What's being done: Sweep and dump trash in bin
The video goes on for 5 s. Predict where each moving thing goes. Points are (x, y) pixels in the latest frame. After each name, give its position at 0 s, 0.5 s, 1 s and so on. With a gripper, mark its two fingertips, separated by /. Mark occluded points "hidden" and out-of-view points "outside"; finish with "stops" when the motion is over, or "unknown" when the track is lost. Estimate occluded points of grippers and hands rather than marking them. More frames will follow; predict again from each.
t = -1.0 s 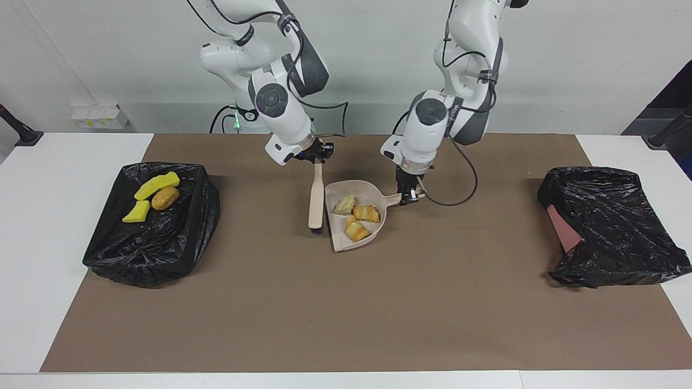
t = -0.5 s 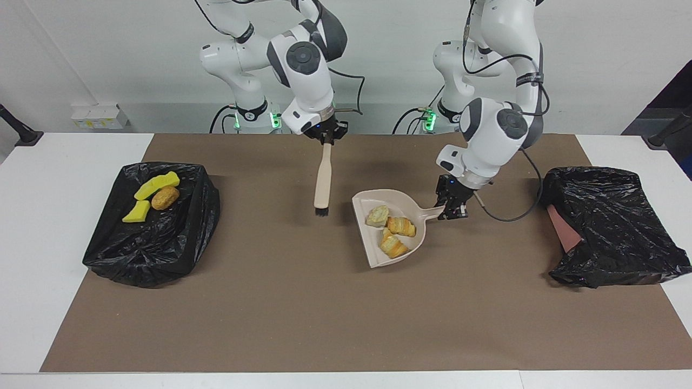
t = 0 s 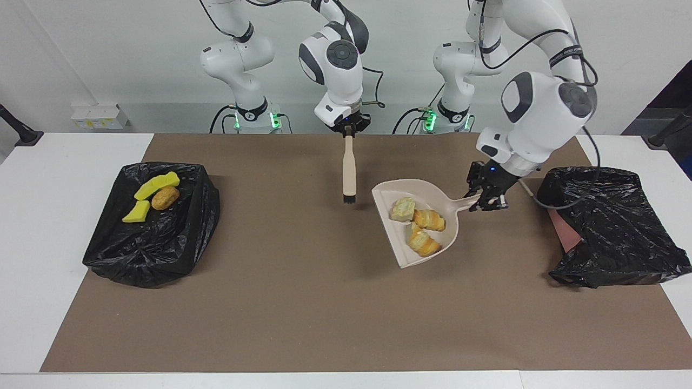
beige dustpan: (419, 220) (473, 215) (547, 191) (595, 173) (633, 175) (648, 205) (662, 202) (668, 197) (643, 209) (590, 224) (533, 231)
pale greenish pastry piece: (402, 209) (455, 203) (530, 179) (574, 163) (605, 165) (617, 195) (586, 216) (584, 217) (584, 217) hidden (584, 217)
golden croissant piece: (429, 219) (484, 214) (558, 191) (604, 174) (641, 174) (650, 202) (612, 245) (609, 249) (609, 249) hidden (609, 249)
golden croissant piece: (422, 241) (481, 237) (555, 211) (603, 192) (639, 192) (646, 224) (602, 244) (599, 245) (599, 245) hidden (599, 245)
robot's left gripper: (469, 200)/(474, 210) (520, 190)/(527, 200) (594, 169)/(603, 179) (646, 148)/(654, 157) outside outside outside outside outside (627, 169)/(641, 176) (542, 176)/(556, 180)
robot's right gripper: (345, 136)/(353, 136) (352, 143)/(359, 142) (351, 142)/(359, 142) (343, 146)/(365, 146) (324, 161)/(353, 162) (282, 180)/(314, 182) (210, 171)/(247, 174) (158, 128)/(198, 132) (146, 104)/(188, 108) (145, 113)/(185, 117) (142, 114)/(182, 119)

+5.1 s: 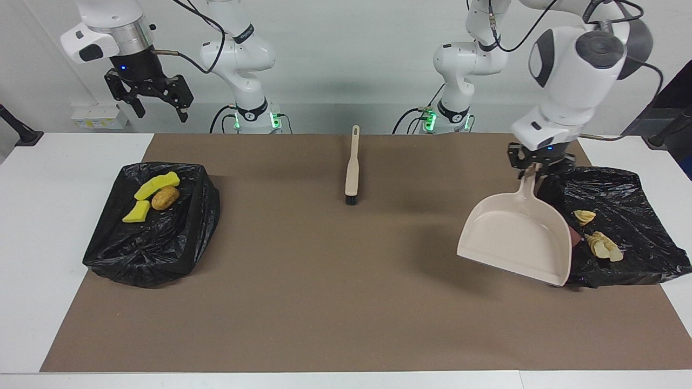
beige dustpan: (517, 232) (453, 244) (399, 258) (378, 263) stops
robot's left gripper: (522, 177)/(536, 180) (441, 194)/(453, 195) (385, 214)/(395, 215) (368, 221)/(383, 221) (392, 228)/(422, 226) (450, 225)/(483, 223) (503, 207)/(538, 209) (515, 180)/(552, 181) (517, 167)/(554, 168) (520, 158)/(557, 160) (521, 154)/(559, 156)

